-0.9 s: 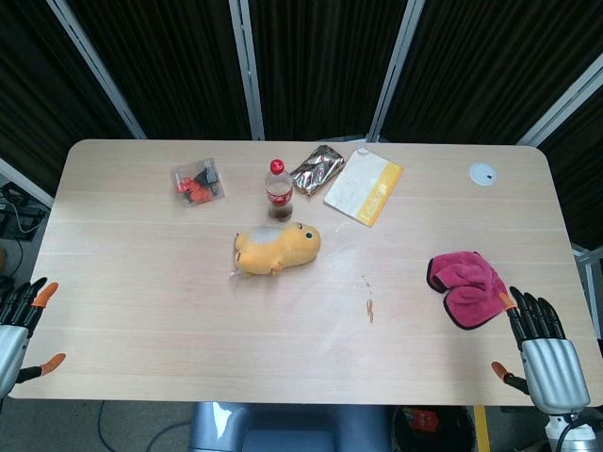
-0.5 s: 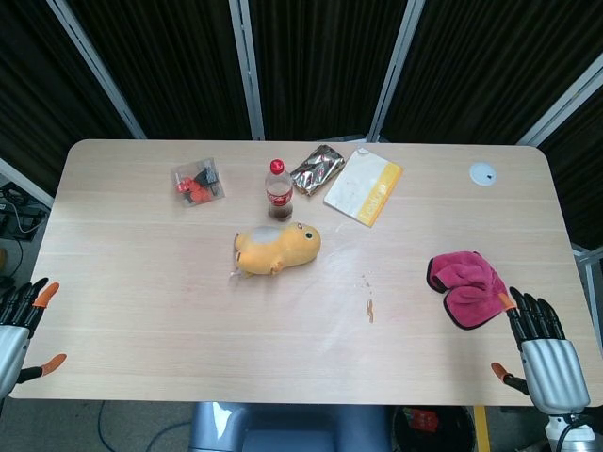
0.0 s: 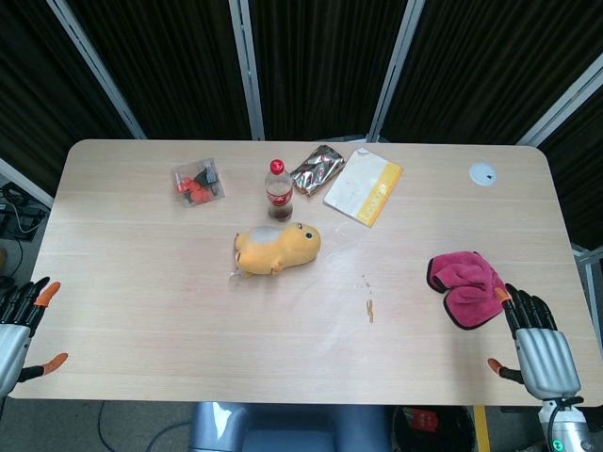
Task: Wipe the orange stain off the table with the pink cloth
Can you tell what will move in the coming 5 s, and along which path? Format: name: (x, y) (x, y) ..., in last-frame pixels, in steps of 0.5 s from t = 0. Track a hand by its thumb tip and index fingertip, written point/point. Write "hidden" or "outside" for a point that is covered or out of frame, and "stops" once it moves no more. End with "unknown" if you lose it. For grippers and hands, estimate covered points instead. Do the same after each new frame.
pink cloth with black trim: (468, 287) (468, 287) (468, 287) (468, 287) (467, 288) (451, 290) (402, 308) (365, 328) (375, 307) (418, 286) (432, 287)
right robot hand: (490, 361)/(497, 289) (489, 320)/(498, 252) (486, 311)/(493, 250) (480, 305)/(488, 250) (474, 296)/(478, 257) (456, 297)/(456, 273) (410, 322)/(407, 303) (368, 346)/(363, 328) (380, 319)/(377, 301) (426, 296)/(424, 277) (439, 298)/(439, 279)

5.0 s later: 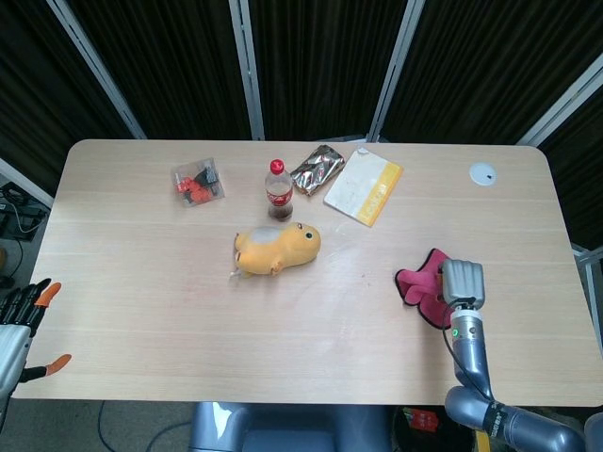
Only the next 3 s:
pink cloth with black trim: (432, 287) (371, 308) (385, 285) (423, 266) (430, 273) stops
right robot hand: (439, 298)/(439, 279) (378, 320)/(375, 301) (395, 297)/(394, 279) (433, 265)/(435, 237) (442, 279)/(448, 220) (467, 322)/(472, 254) (493, 358)/(497, 290)

